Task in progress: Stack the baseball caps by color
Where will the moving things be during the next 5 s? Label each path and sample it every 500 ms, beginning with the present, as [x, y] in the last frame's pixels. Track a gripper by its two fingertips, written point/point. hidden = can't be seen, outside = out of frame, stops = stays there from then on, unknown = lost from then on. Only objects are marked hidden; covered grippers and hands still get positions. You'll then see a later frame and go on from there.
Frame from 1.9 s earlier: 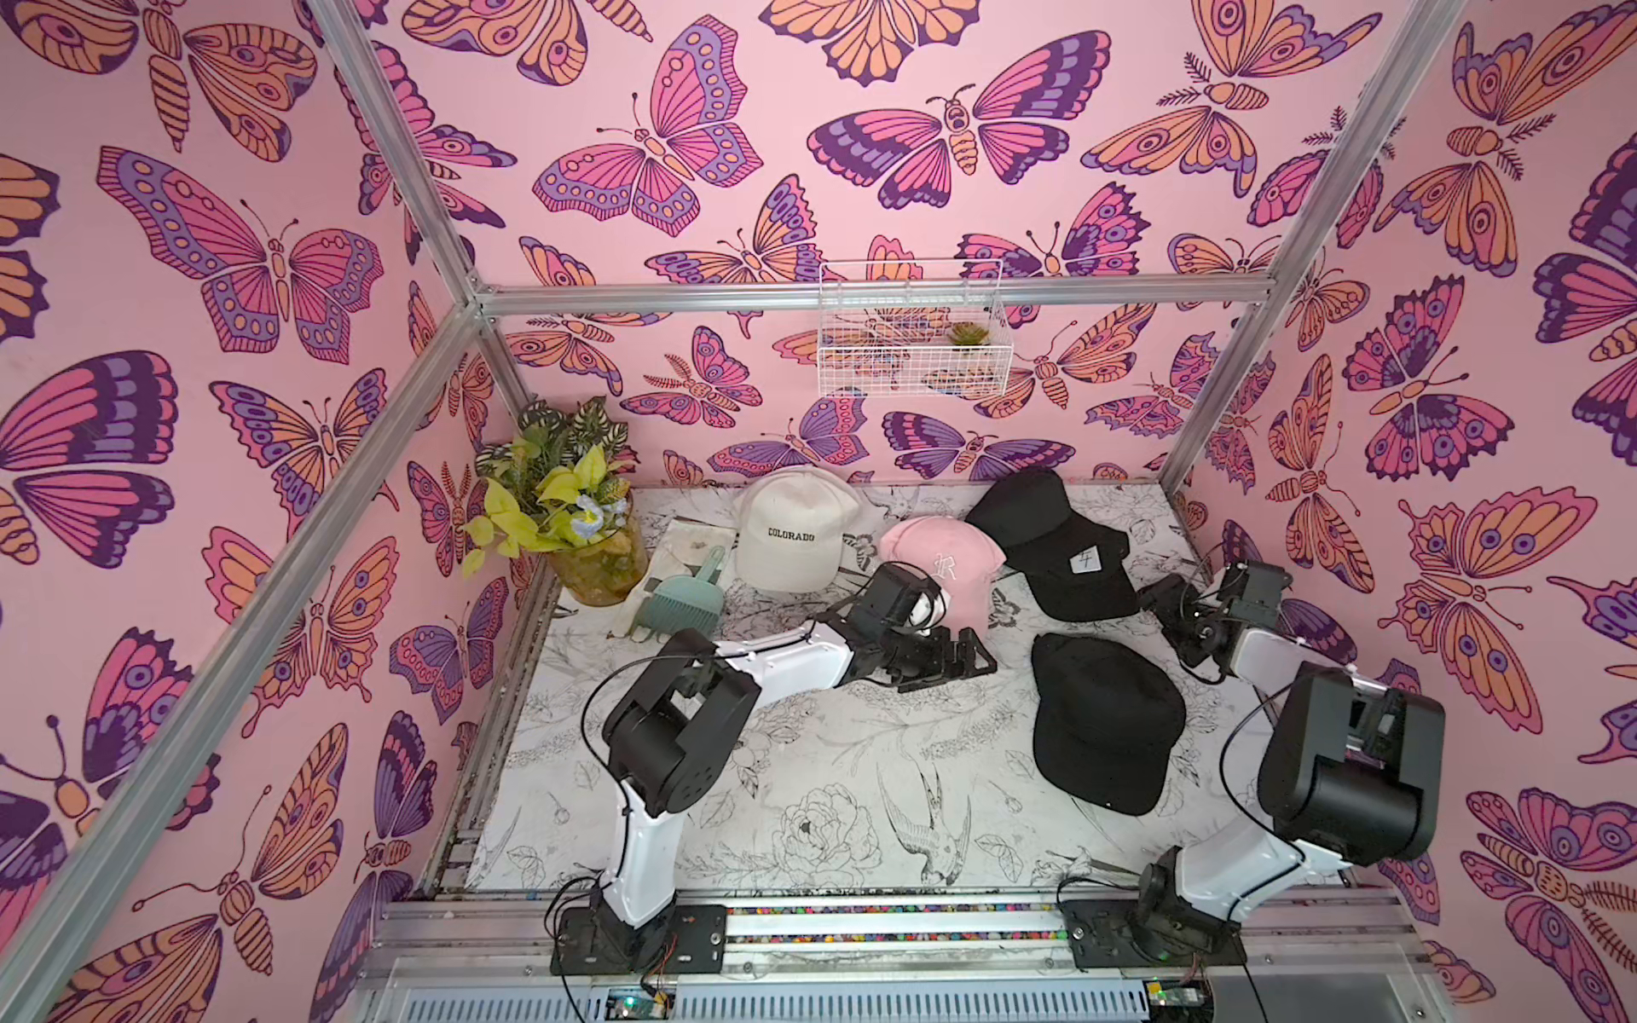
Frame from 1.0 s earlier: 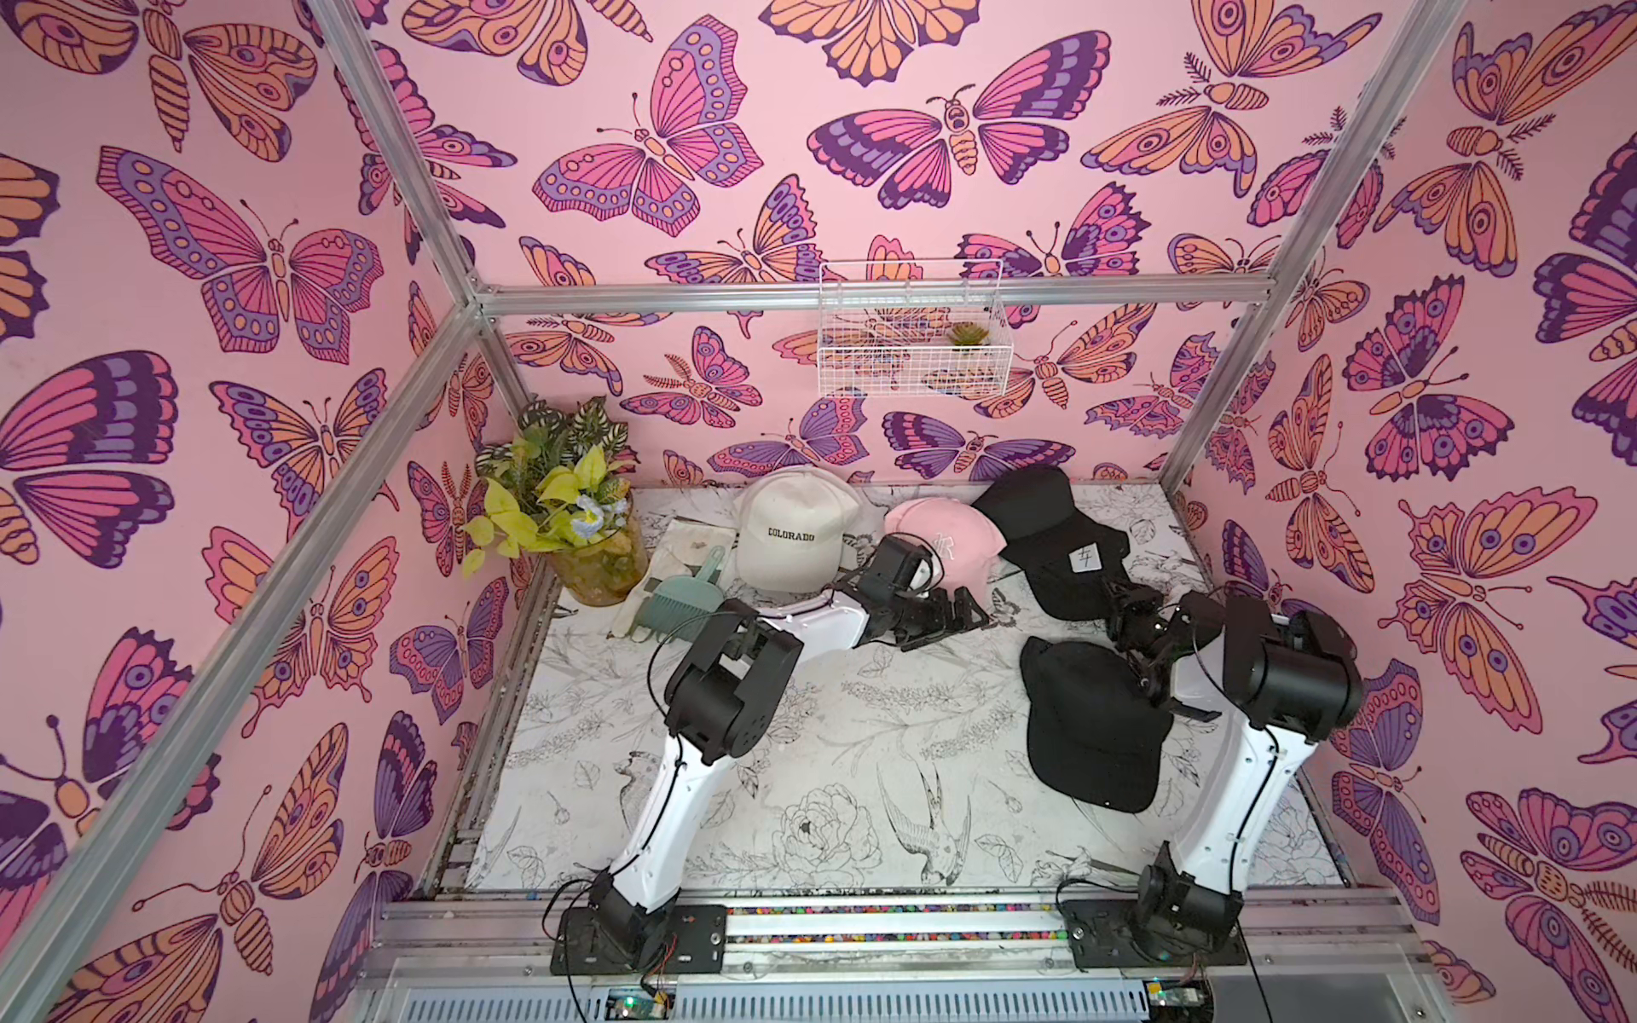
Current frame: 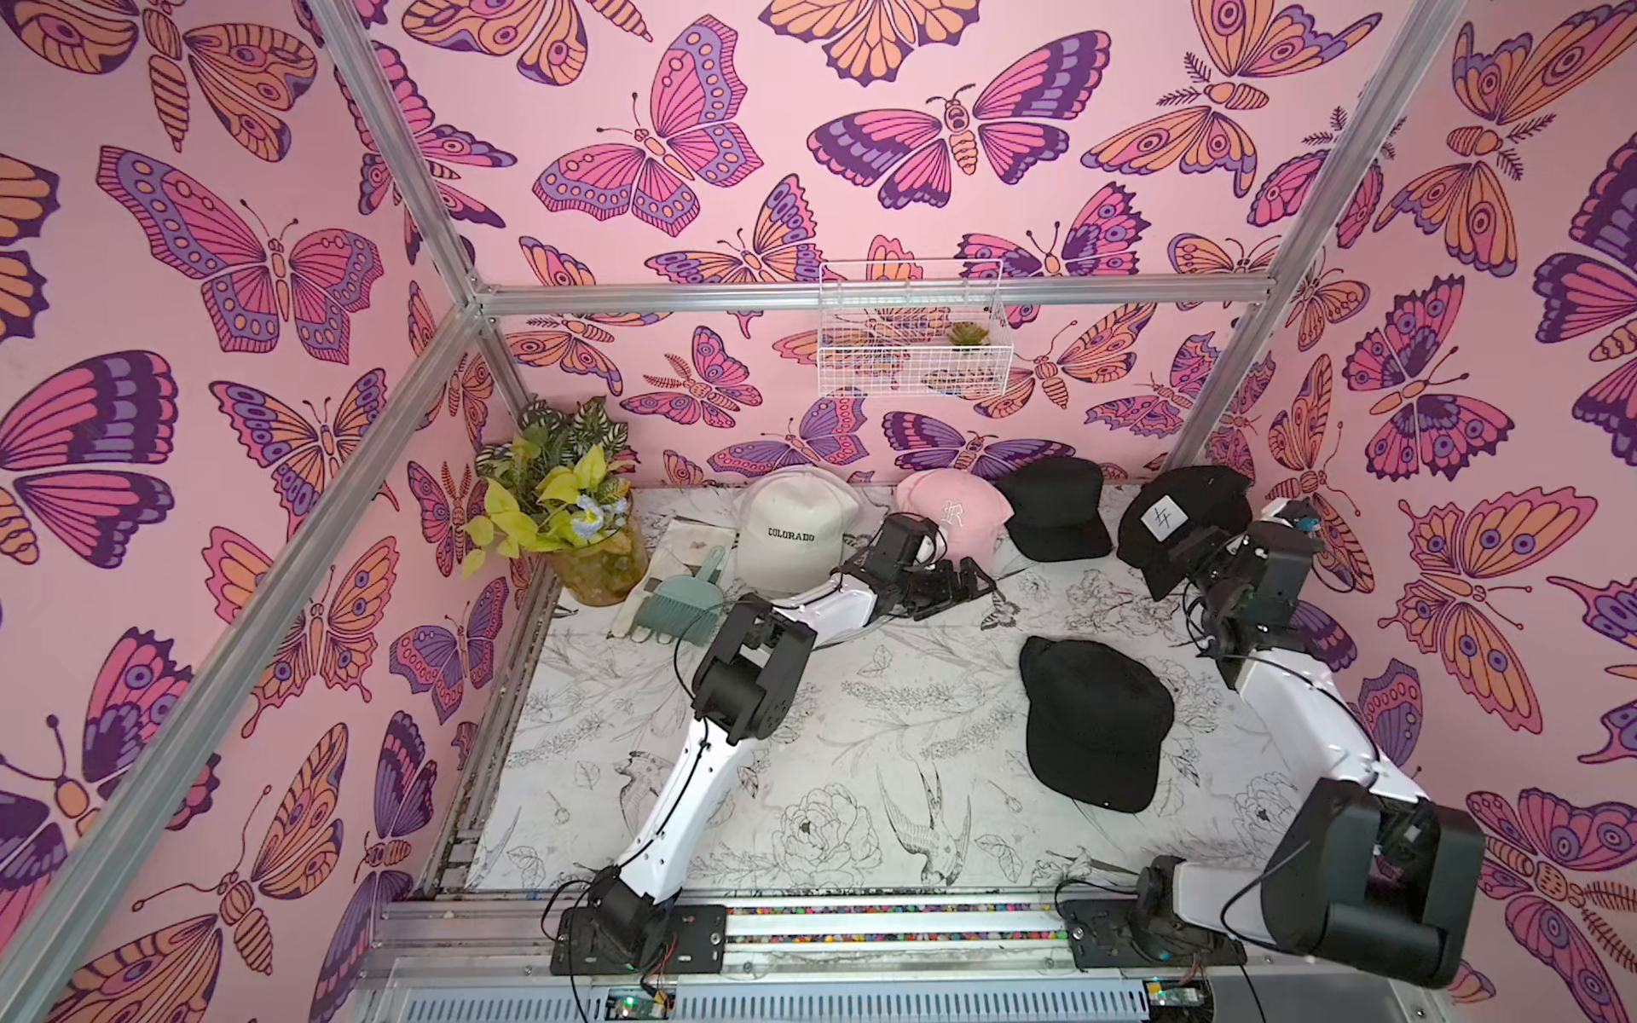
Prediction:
black cap with white patch: [1182, 527] [1096, 530] [1022, 530] [997, 522] [992, 514] [944, 532] [905, 583] [906, 634] [911, 660] [908, 652] [903, 641]
robot's left gripper: [959, 604]/[1000, 588] [944, 613]/[979, 596] [939, 600]/[960, 574] [947, 576]/[961, 552] [954, 574]/[962, 555] [927, 560]/[928, 559] [872, 604]/[874, 604] [864, 644]/[865, 646] [863, 665]/[863, 667] [864, 653]/[865, 654] [861, 636]/[861, 637]
robot's right gripper: [1197, 532]/[1200, 535] [1106, 567]/[1108, 570] [1042, 553]/[1043, 556] [1023, 546]/[1022, 549] [1016, 540]/[1015, 542] [986, 566]/[1010, 583] [987, 553]/[1040, 544] [959, 585]/[1000, 553] [962, 615]/[981, 578] [943, 649]/[943, 616] [947, 669]/[942, 652]

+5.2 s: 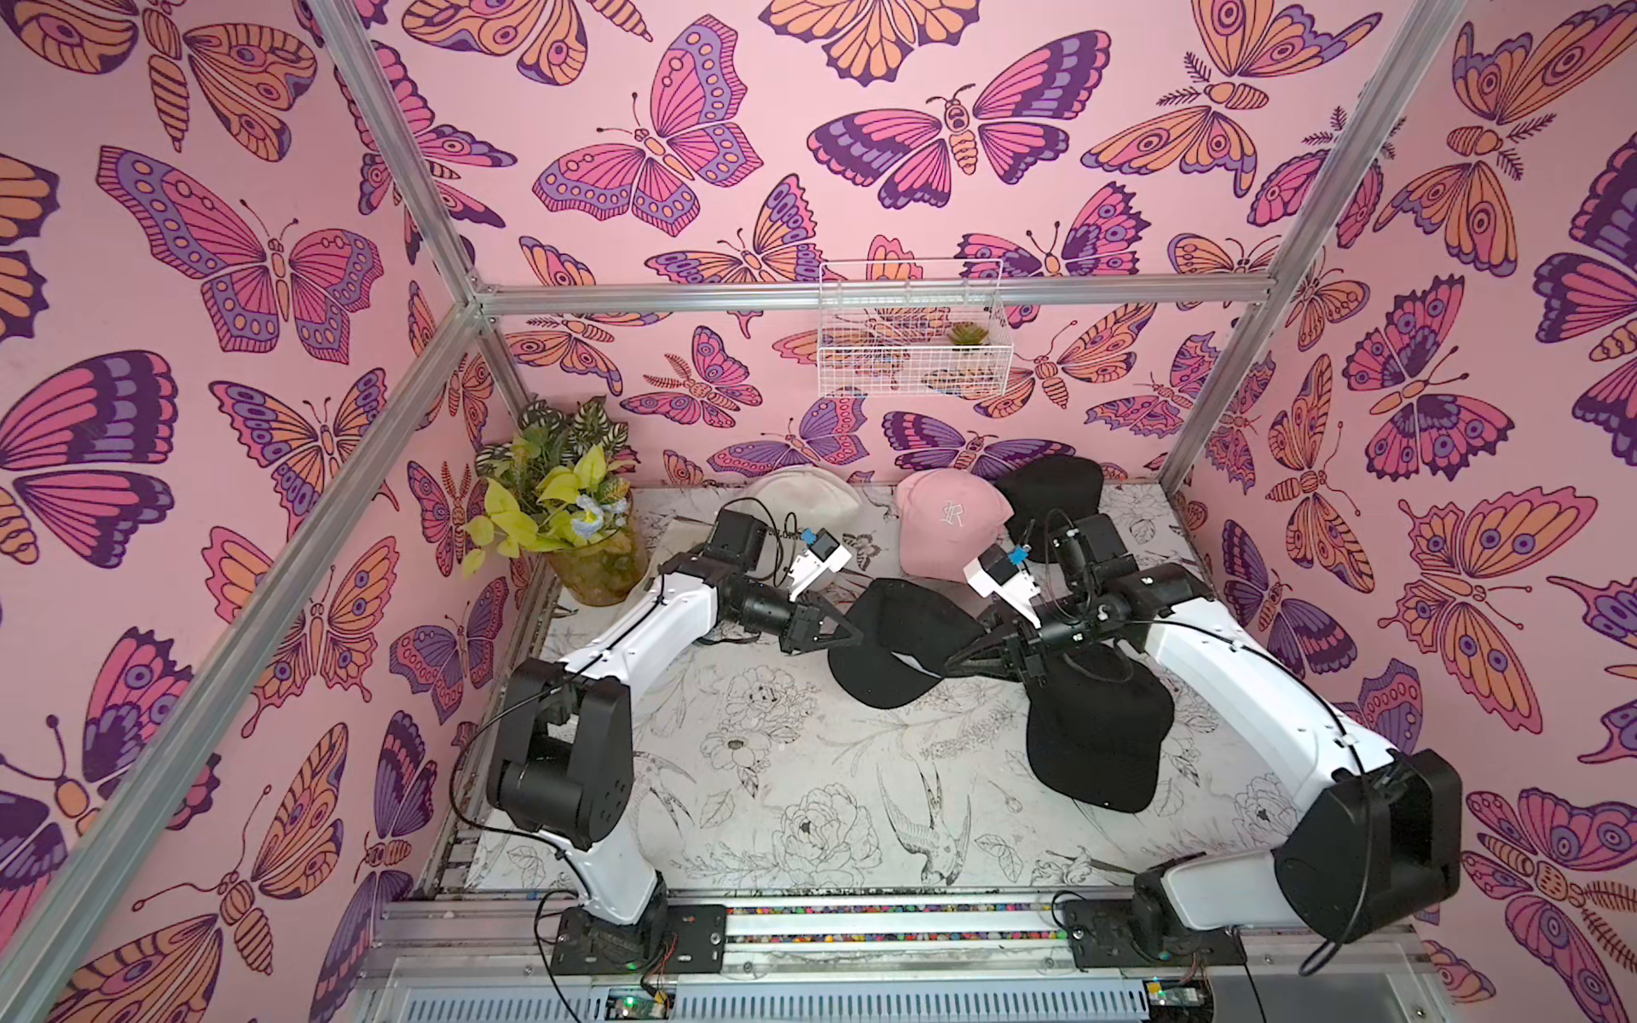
black cap with white patch: [903, 642] [900, 637] [918, 647] [900, 685] [888, 693] [882, 691] [877, 690] [872, 688] [874, 676] [876, 664] [878, 659]
robot's left gripper: [861, 636]/[861, 637] [857, 628]/[859, 631] [782, 627]/[823, 627] [691, 619]/[753, 602] [674, 641]/[736, 618] [698, 660]/[754, 633] [744, 693]/[793, 665] [776, 708]/[824, 681] [798, 718]/[845, 691] [809, 708]/[853, 678] [817, 707]/[860, 678]
robot's right gripper: [947, 666]/[944, 654] [933, 654]/[933, 651] [931, 648]/[931, 645] [904, 673]/[903, 670] [879, 657]/[880, 655] [856, 633]/[876, 615] [897, 608]/[944, 601] [919, 663]/[962, 685] [901, 671]/[944, 695] [881, 656]/[920, 680] [888, 660]/[929, 683]

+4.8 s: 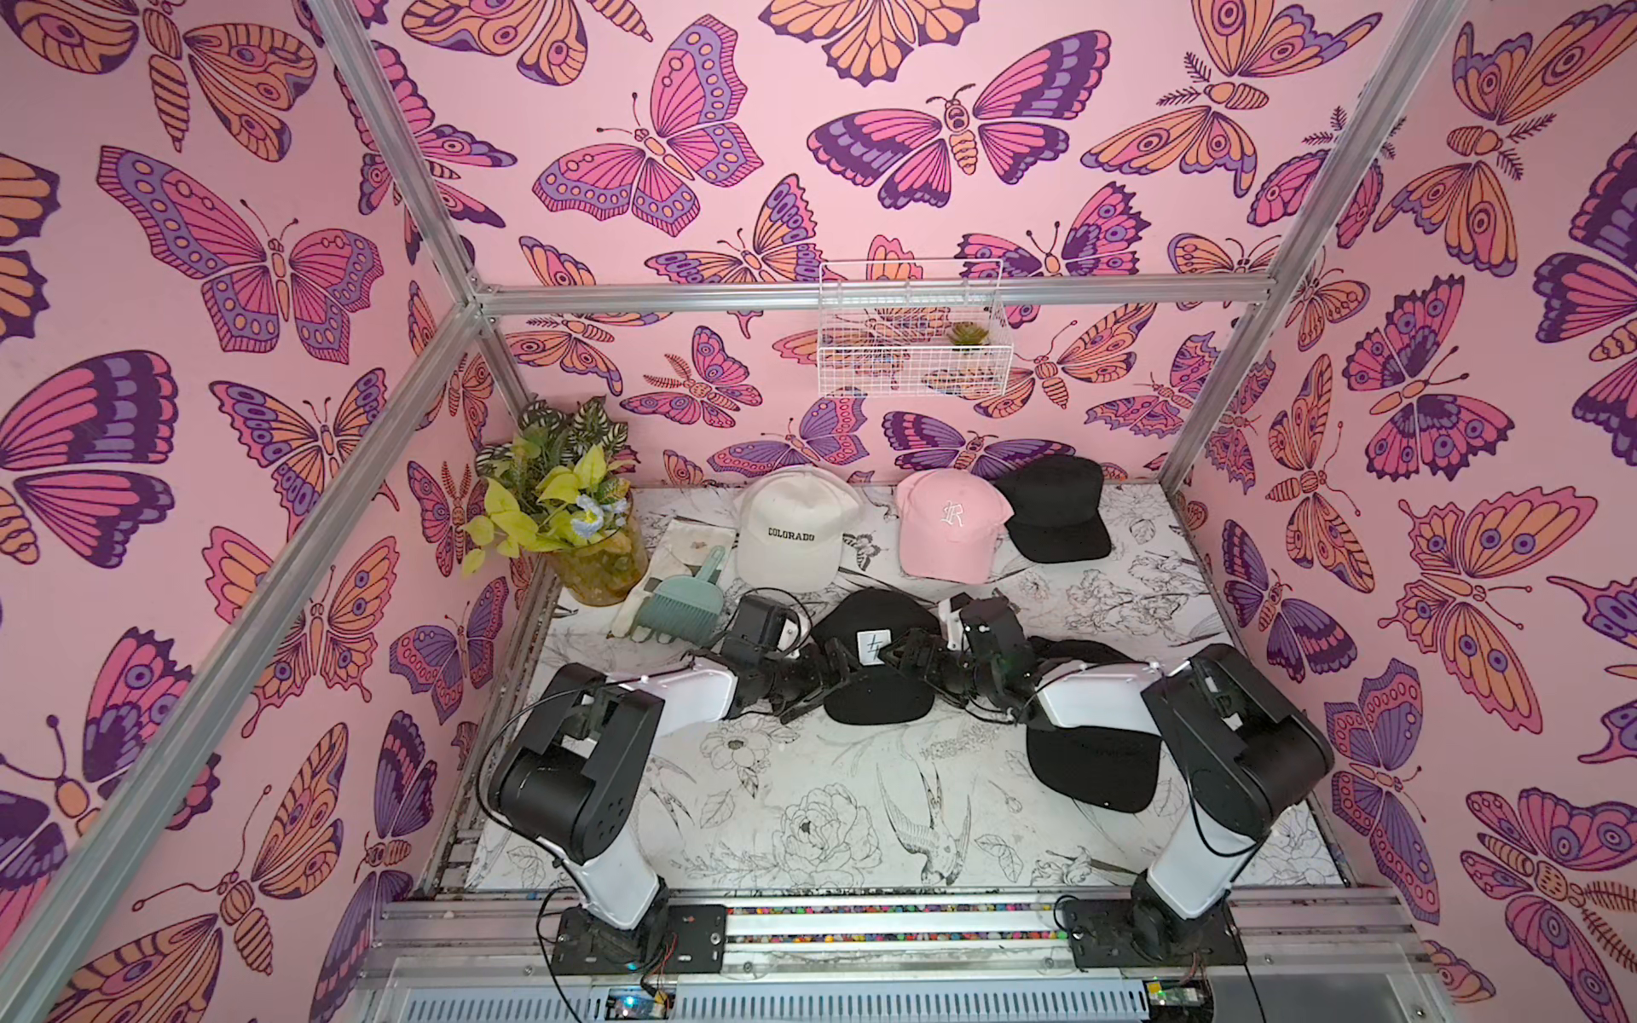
large plain black cap: [1097, 721] [1097, 721] [1097, 721] [1097, 721] [1077, 725] [1061, 727] [1058, 720] [1046, 702] [1026, 672] stops
robot's left gripper: [822, 701]/[865, 672] [811, 706]/[855, 677] [814, 701]/[859, 674] [780, 681]/[828, 652] [782, 671]/[831, 647] [788, 681]/[837, 656] [788, 680]/[836, 656] [789, 679]/[837, 654] [791, 680]/[838, 655] [789, 669]/[836, 646] [785, 665]/[832, 642]
robot's right gripper: [880, 654]/[919, 678] [914, 668]/[961, 688] [918, 631]/[959, 647] [1085, 612]/[1151, 634] [1072, 655]/[1135, 675] [1034, 633]/[1078, 667] [1090, 644]/[1138, 692] [1037, 722]/[1084, 769] [1018, 680]/[1055, 732] [1001, 740]/[1033, 796] [964, 693]/[987, 744]

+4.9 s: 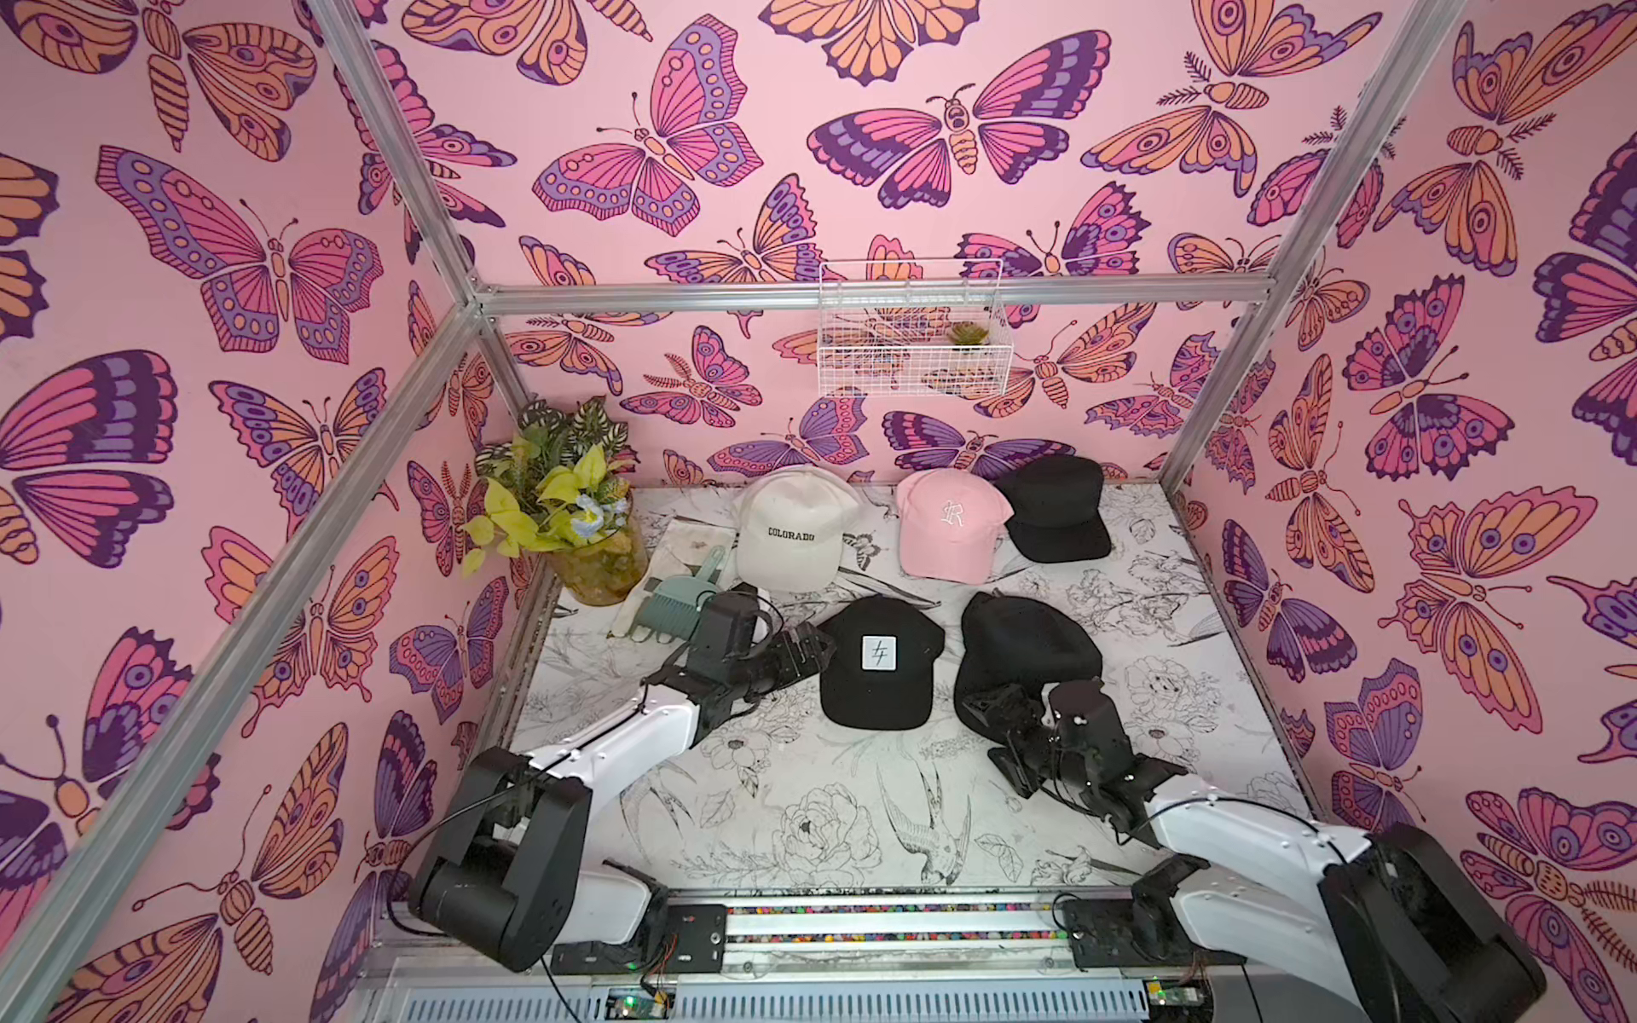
large plain black cap: [1026, 668] [1031, 650] [1038, 646] [1040, 642] [1039, 637] [1054, 606] [1069, 565] [992, 506] [944, 483] [952, 483] [939, 491]
robot's left gripper: [785, 666]/[832, 643] [785, 663]/[833, 640] [786, 665]/[833, 642] [786, 667]/[833, 643] [787, 672]/[834, 647] [788, 653]/[835, 630] [814, 631]/[856, 612] [891, 600]/[922, 590] [935, 585]/[958, 584] [932, 531]/[944, 528] [929, 533]/[930, 533]
robot's right gripper: [968, 702]/[992, 754] [982, 686]/[1000, 731] [1011, 706]/[1021, 725] [1030, 685]/[1042, 718] [1046, 684]/[1047, 693] [1062, 650]/[1062, 653] [1071, 617]/[1072, 620] [997, 562]/[997, 565] [963, 544]/[962, 547] [971, 547]/[971, 549] [973, 563]/[976, 578]

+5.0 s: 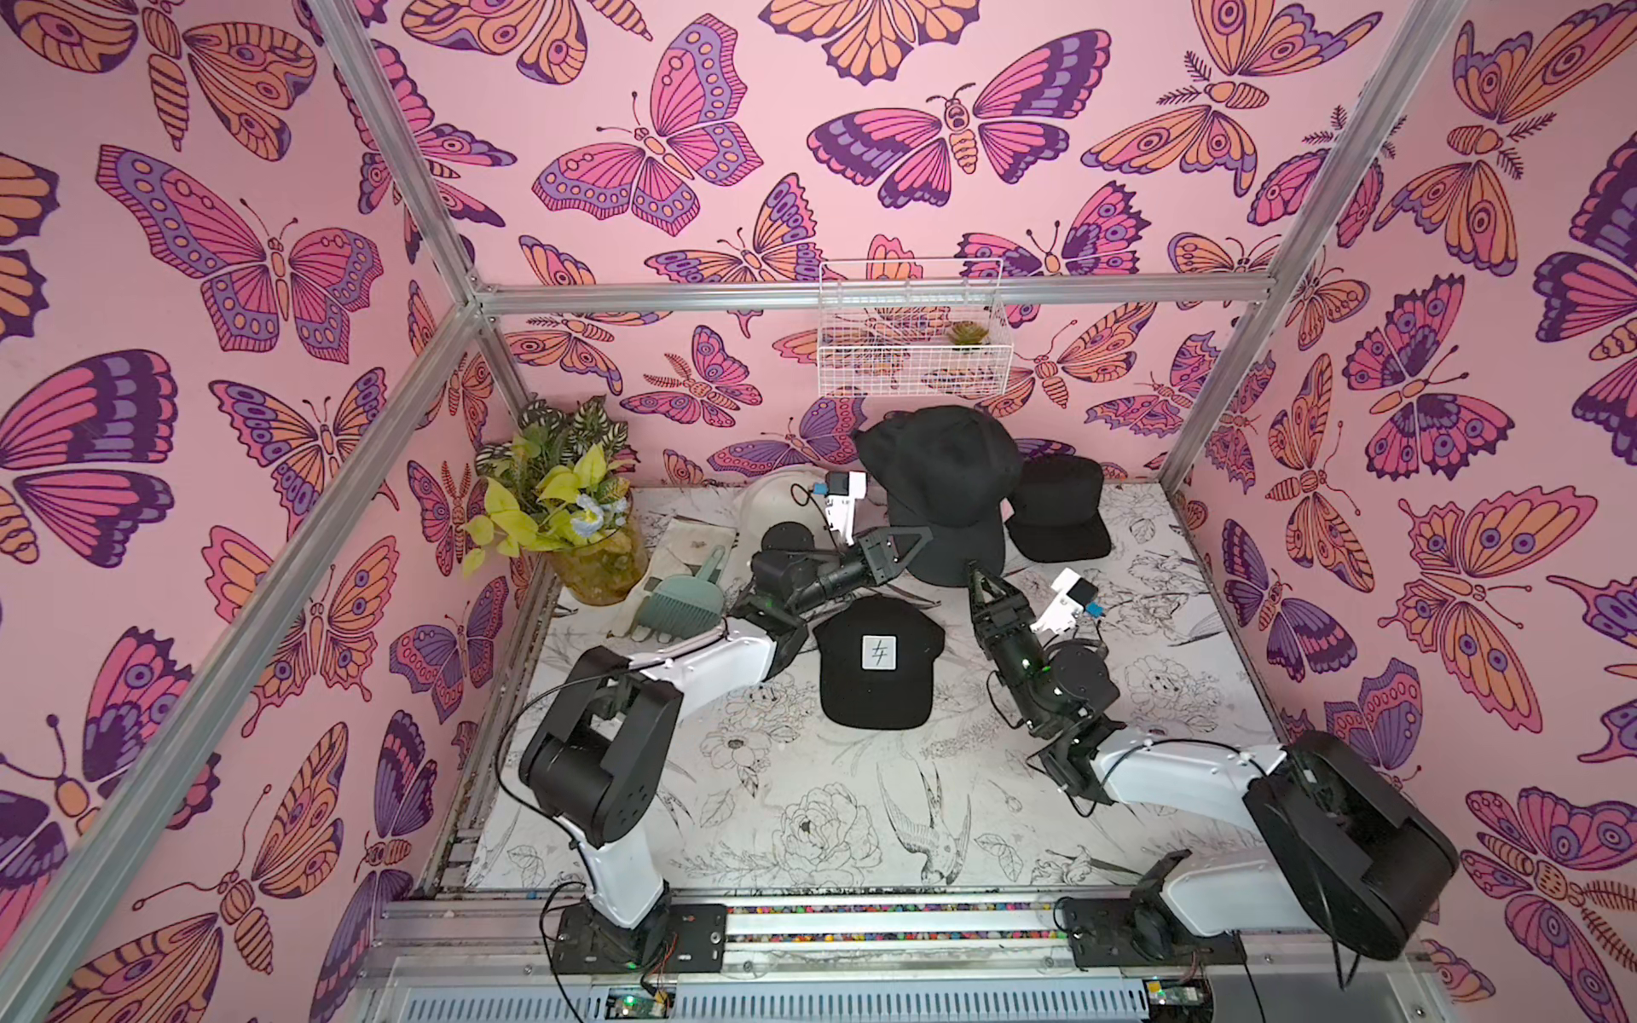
large plain black cap: [939, 491] [915, 542] [896, 586] [897, 599] [895, 602] [892, 606] [889, 611] [893, 618] [907, 630] [921, 642] [934, 691]
robot's left gripper: [929, 533]/[930, 533] [844, 579]/[846, 580] [848, 628]/[848, 630] [848, 636]/[849, 638] [848, 635]/[849, 637] [846, 636]/[847, 638] [843, 629]/[845, 631] [844, 622]/[845, 624] [824, 595]/[841, 612] [755, 542]/[811, 580] [838, 604]/[863, 669]
robot's right gripper: [973, 563]/[976, 578] [1001, 540]/[1051, 528] [958, 606]/[987, 548] [950, 613]/[967, 551] [930, 613]/[934, 552] [932, 641]/[926, 593] [941, 651]/[935, 624] [937, 651]/[936, 649] [930, 646]/[929, 642] [926, 671]/[926, 667] [944, 724]/[943, 720]

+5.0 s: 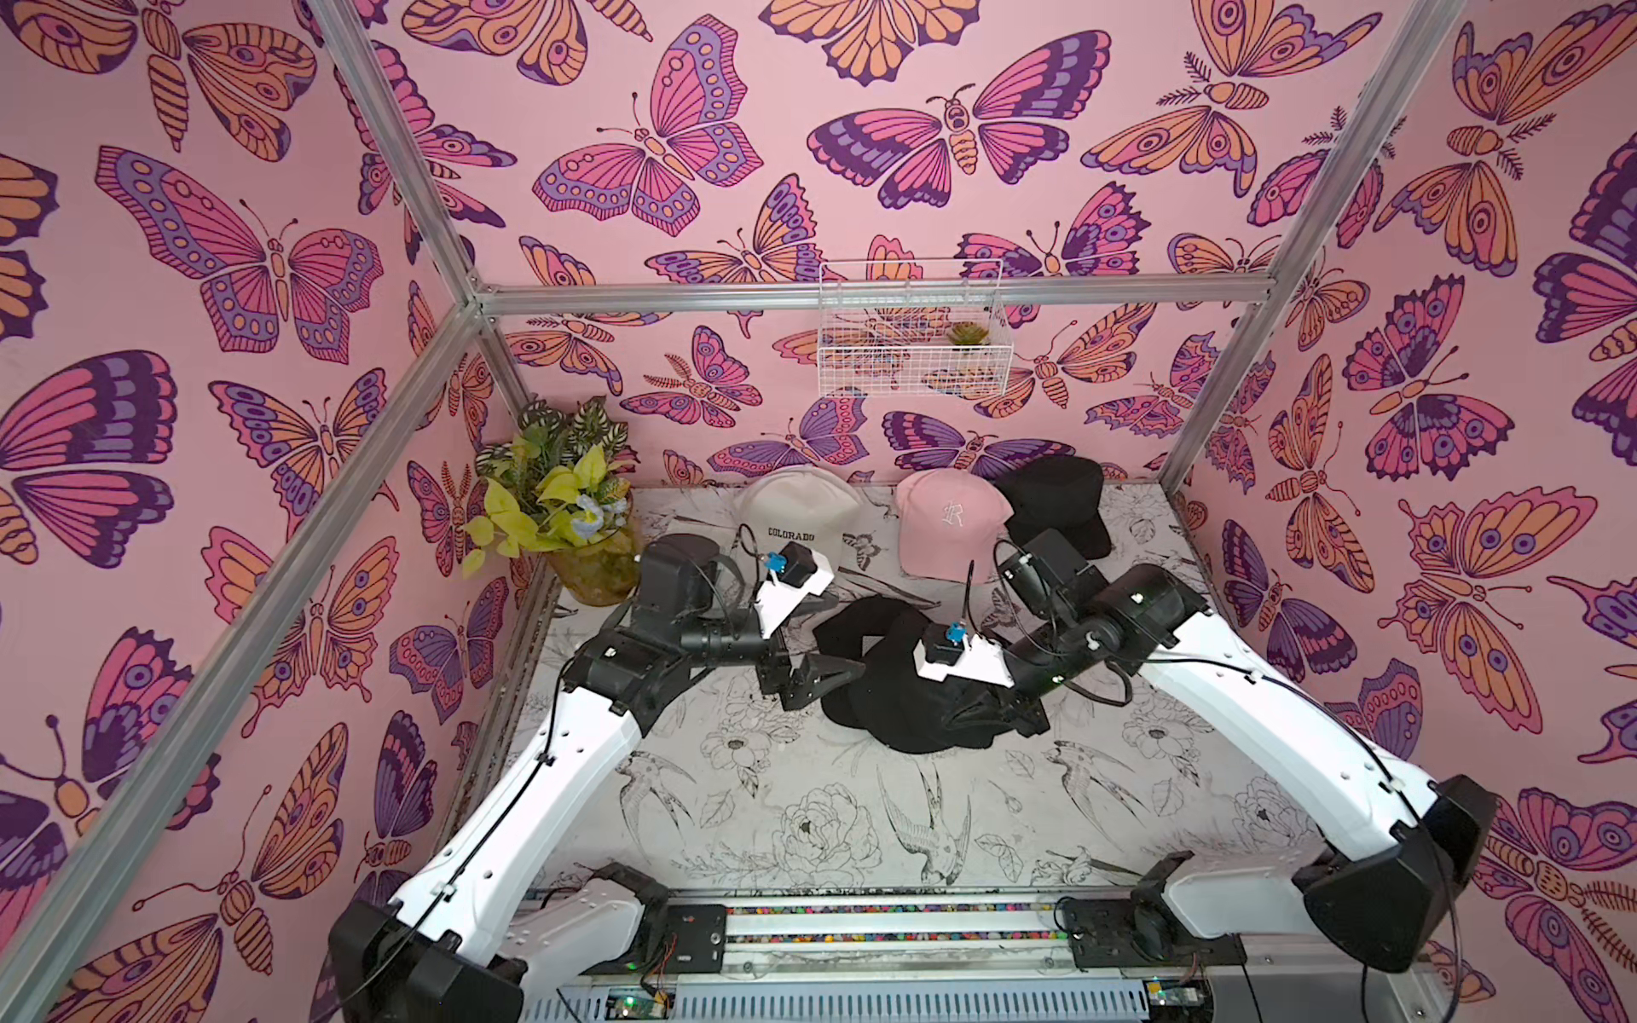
large plain black cap: [934, 691] [936, 698] [933, 705] [929, 702] [918, 695] [893, 680] [895, 673] [888, 670] [888, 670] [888, 652] [885, 642]
robot's left gripper: [838, 604]/[863, 669] [881, 651]/[892, 714] [904, 627]/[906, 694] [924, 649]/[917, 713] [918, 687]/[918, 690] [882, 632]/[882, 634] [871, 624]/[871, 626] [863, 622]/[863, 625] [860, 617]/[861, 619] [851, 599]/[853, 600] [848, 590]/[850, 590]
robot's right gripper: [944, 724]/[943, 720] [956, 746]/[955, 741] [952, 755]/[950, 750] [942, 749]/[940, 744] [937, 746]/[932, 734] [943, 729]/[935, 705] [951, 714]/[942, 687] [953, 695]/[947, 672] [954, 671]/[953, 665] [947, 616]/[948, 615] [936, 602]/[938, 602]

